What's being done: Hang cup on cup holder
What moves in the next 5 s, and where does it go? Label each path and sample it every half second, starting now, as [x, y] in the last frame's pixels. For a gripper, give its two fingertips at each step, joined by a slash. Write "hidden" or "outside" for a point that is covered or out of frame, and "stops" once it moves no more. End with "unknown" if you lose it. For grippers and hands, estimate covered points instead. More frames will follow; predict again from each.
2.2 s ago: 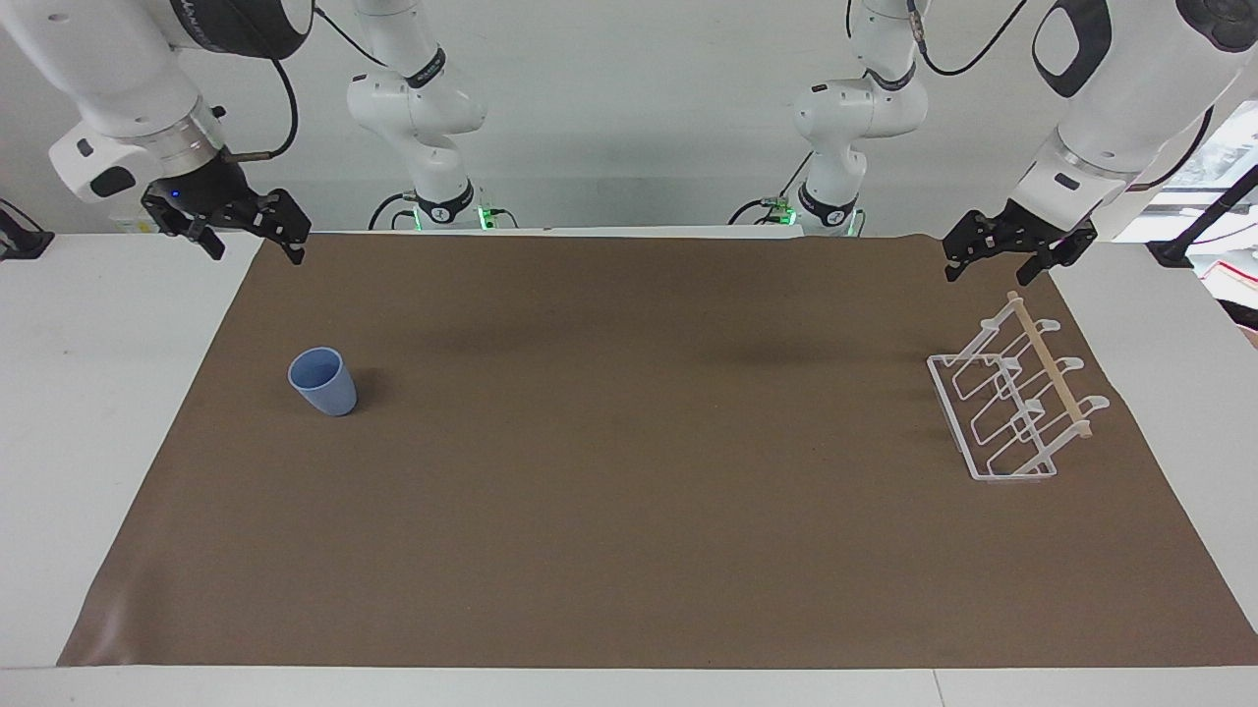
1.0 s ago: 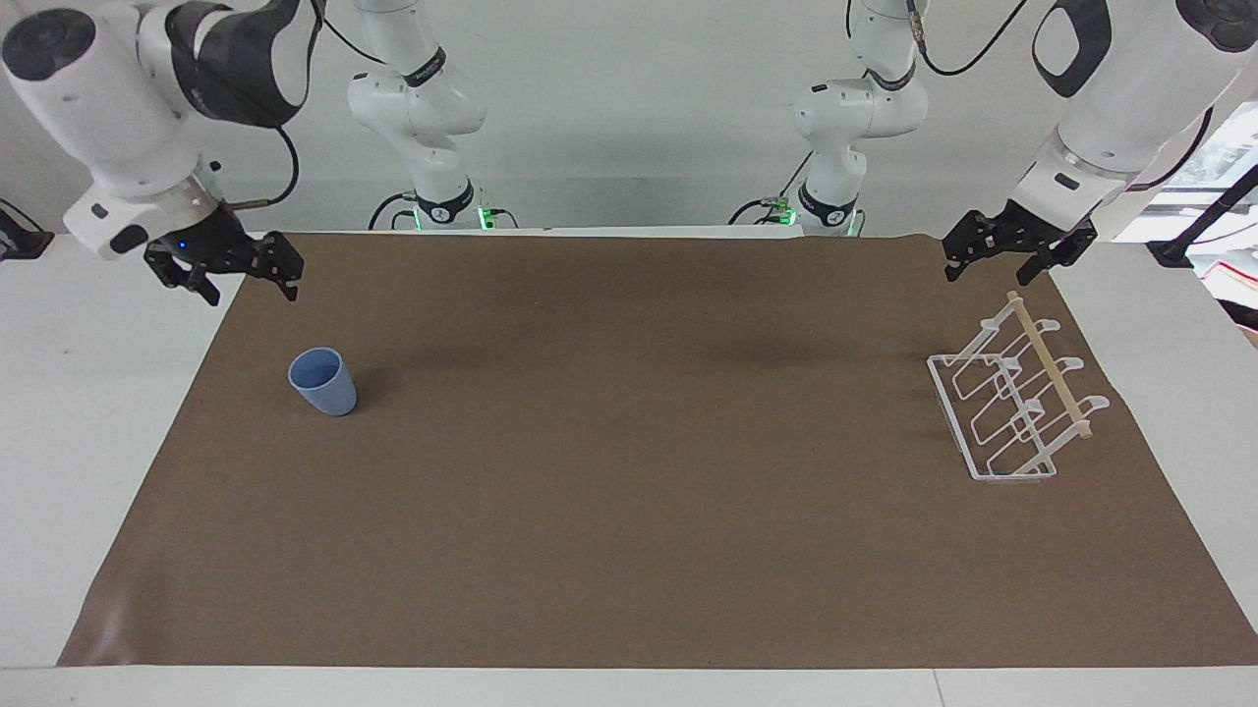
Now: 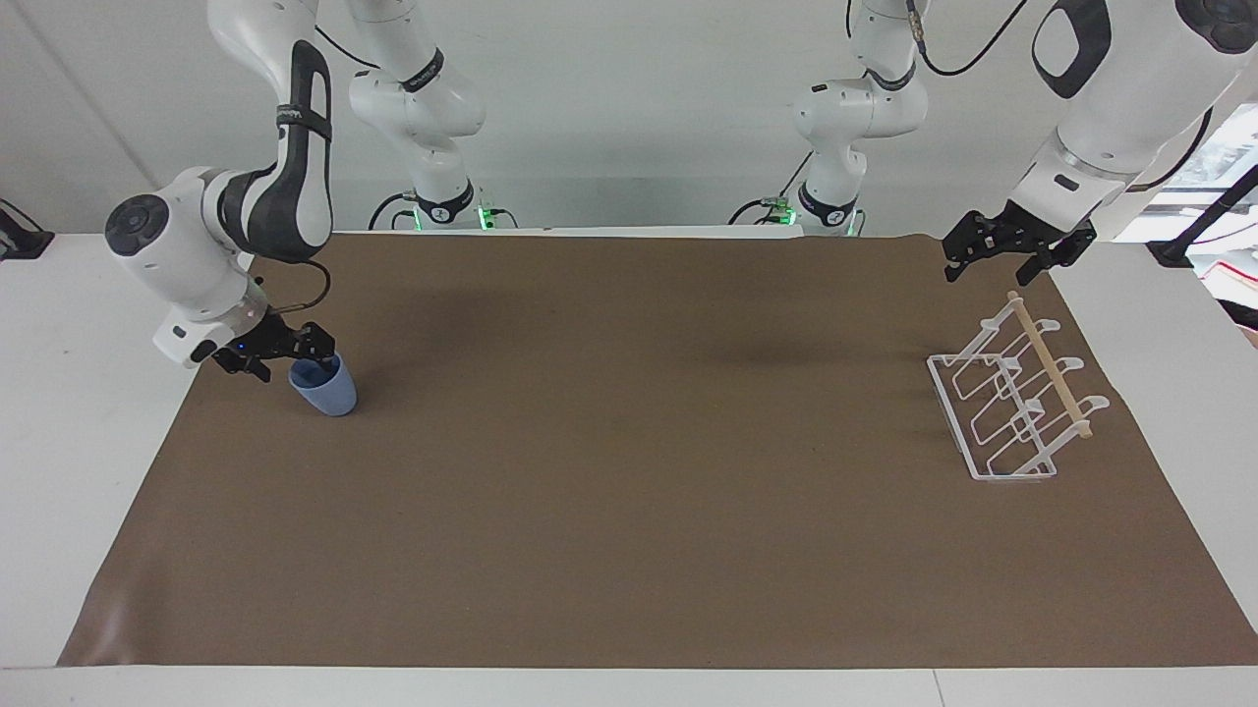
blue plastic cup: [322, 381] [322, 381] [326, 372] [424, 336] [591, 301] [673, 289] [735, 281] [735, 281] [734, 281] [762, 291] [837, 310]
robot's left gripper: [954, 275]/[1020, 278] [954, 275]/[1020, 278] [953, 276]/[1018, 277] [950, 284]/[1007, 271] [888, 304]/[910, 265] [797, 285]/[788, 236] [762, 281]/[755, 231] [744, 314]/[737, 265] [724, 315]/[722, 277] [735, 319]/[733, 281] [840, 344]/[838, 306]
robot's right gripper: [271, 377]/[328, 368] [284, 388]/[325, 380] [307, 387]/[310, 386] [388, 347]/[390, 346] [581, 316]/[583, 314] [695, 304]/[697, 303] [717, 293]/[719, 292] [717, 293]/[719, 291] [713, 295]/[714, 294] [701, 303]/[722, 292] [618, 332]/[648, 319]

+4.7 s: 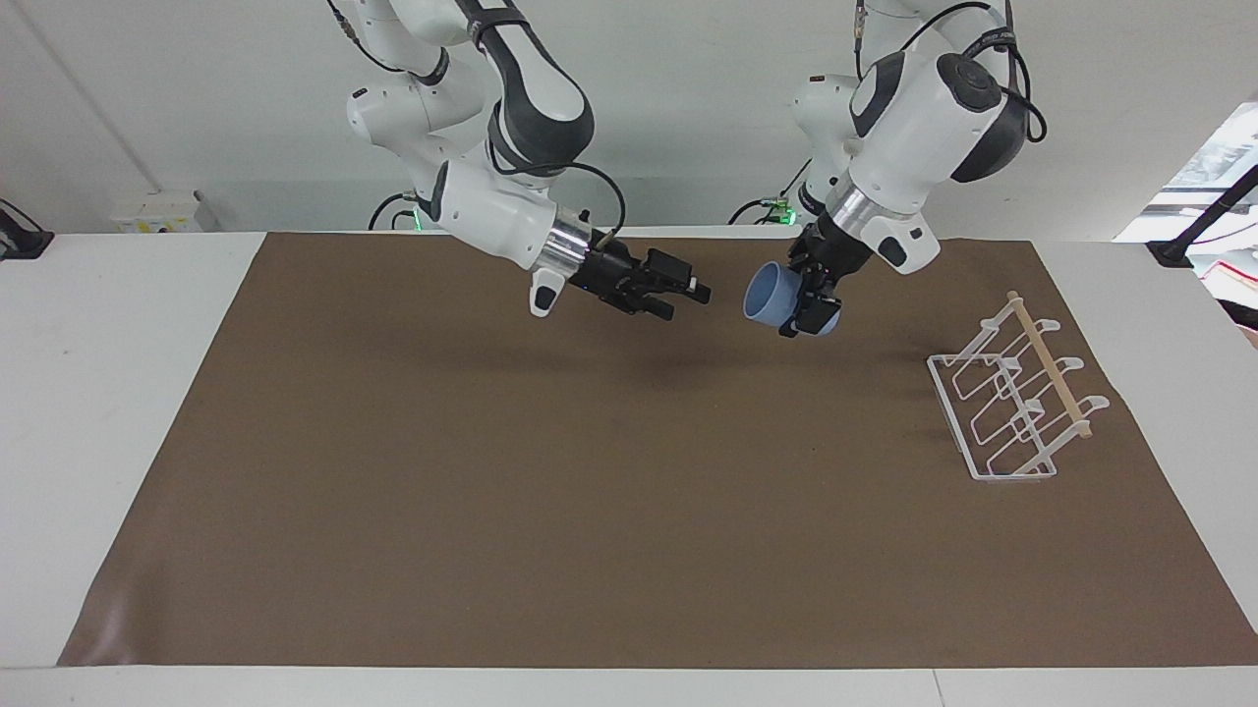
blue plastic cup: [790, 300] [881, 319] [985, 348] [1037, 357] [1052, 363] [1049, 380] [1031, 405] [1011, 424] stops
robot's left gripper: [785, 333]/[780, 295] [897, 351]/[899, 311] [1010, 377]/[1008, 328] [1055, 386]/[1039, 338] [1075, 389]/[1057, 341] [1075, 402]/[1057, 356] [1051, 427]/[1037, 381] [1036, 428]/[1015, 374] [1038, 371]/[1032, 309] [1021, 325]/[1059, 274] [965, 285]/[1028, 273]
robot's right gripper: [676, 313]/[708, 298] [520, 358]/[559, 348] [338, 346]/[399, 346] [233, 248]/[305, 256] stops

